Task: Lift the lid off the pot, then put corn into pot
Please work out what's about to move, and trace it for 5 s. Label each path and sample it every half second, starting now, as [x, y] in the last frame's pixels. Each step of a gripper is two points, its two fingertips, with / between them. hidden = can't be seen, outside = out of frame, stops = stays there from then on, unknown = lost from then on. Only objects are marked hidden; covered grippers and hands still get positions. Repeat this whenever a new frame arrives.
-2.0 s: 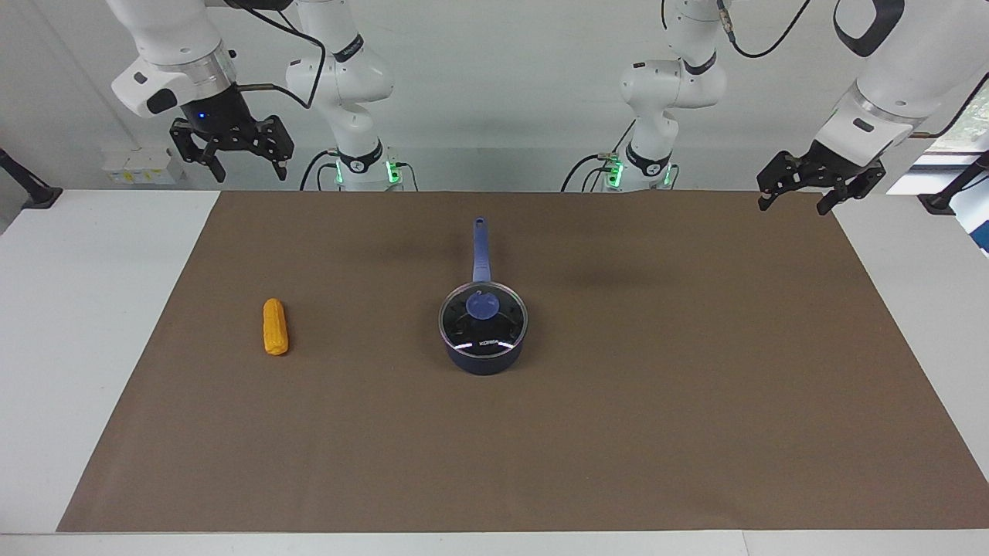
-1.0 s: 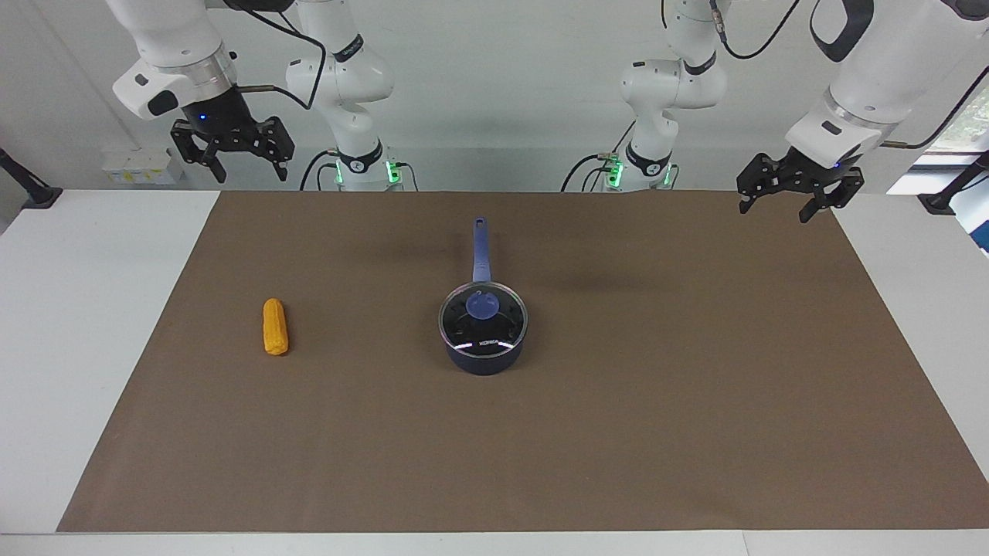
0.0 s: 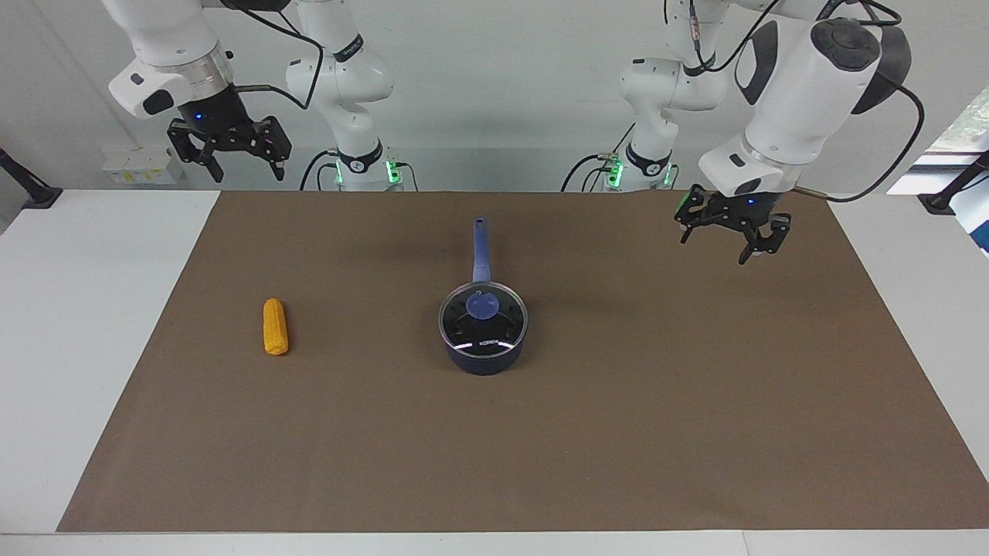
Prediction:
yellow corn cob: [275, 326] [275, 326] [275, 326] [275, 326] [270, 334] [263, 336] [257, 334] [257, 334] [258, 331] [278, 318] [335, 306]
glass lid with blue knob: [484, 318] [484, 318] [484, 318] [484, 318] [484, 318] [484, 318] [484, 318] [484, 318] [489, 316] [524, 316] [600, 337]
robot's left gripper: [671, 248]/[723, 268] [612, 277]/[661, 296] [539, 298]/[584, 313] [489, 288]/[533, 301] [466, 299]/[510, 310] [458, 309]/[502, 319] [463, 308]/[507, 317] [467, 308]/[501, 316] [470, 299]/[501, 305] [512, 305]/[546, 309] [617, 327]/[653, 329]
robot's right gripper: [222, 178]/[278, 177] [238, 243]/[291, 237] [230, 328]/[278, 312] [245, 352]/[288, 332] [260, 349]/[282, 339] [255, 345]/[273, 337] [250, 343]/[269, 335] [251, 343]/[270, 335] [251, 343]/[270, 335] [266, 321]/[287, 315] [369, 310]/[390, 307]

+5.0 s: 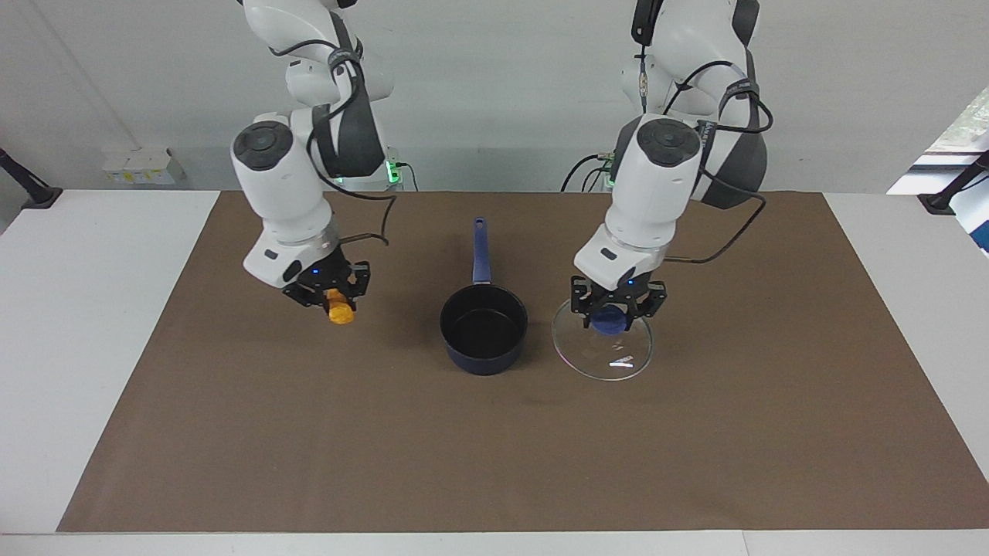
yellow corn cob: [337, 306] [464, 318] [484, 328] stops
glass lid with blue knob: [603, 338] [727, 347] [776, 323] [774, 273] [763, 263] [747, 280] [739, 286] [725, 293] stops
robot's left gripper: [620, 327]/[656, 330] [717, 334]/[754, 340] [769, 310]/[806, 315] [770, 259]/[805, 264] [754, 255]/[787, 260] [738, 274]/[767, 277] [716, 285]/[745, 288] [730, 290]/[772, 293] [759, 279]/[806, 280] [772, 249]/[824, 251] [780, 224]/[833, 227]
robot's right gripper: [374, 310]/[395, 307] [453, 323]/[474, 322] [473, 333]/[493, 331] [472, 339]/[491, 337] [466, 340]/[497, 336] [411, 325]/[461, 323] [310, 266]/[364, 272] [255, 176]/[312, 182] [220, 169]/[276, 176] [216, 175]/[273, 179] [210, 175]/[267, 179]

